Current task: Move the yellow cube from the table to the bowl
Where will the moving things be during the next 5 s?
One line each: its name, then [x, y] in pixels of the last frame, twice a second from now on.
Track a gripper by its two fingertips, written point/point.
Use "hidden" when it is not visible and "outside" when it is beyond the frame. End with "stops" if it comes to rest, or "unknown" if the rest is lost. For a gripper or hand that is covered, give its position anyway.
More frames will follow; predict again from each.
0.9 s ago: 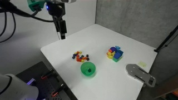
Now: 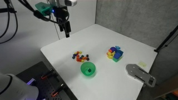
gripper: [67, 38]/[62, 32] [73, 39]/[67, 35] [77, 43]/[71, 39] [78, 44]/[73, 39] [78, 48]/[74, 43] [80, 51]/[75, 47] [81, 52]/[77, 48] [82, 54]/[79, 50] [83, 54]/[80, 51] [82, 54]/[79, 51] [81, 53]/[80, 52]

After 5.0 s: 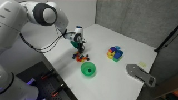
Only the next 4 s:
gripper: [81, 53]/[80, 52] [82, 50]/[81, 49] [85, 50]/[84, 48] [85, 54]/[84, 52] [87, 64]/[86, 61] [88, 70]/[87, 65] [84, 65]/[81, 58] [80, 54]/[76, 47] [81, 43]/[75, 38]

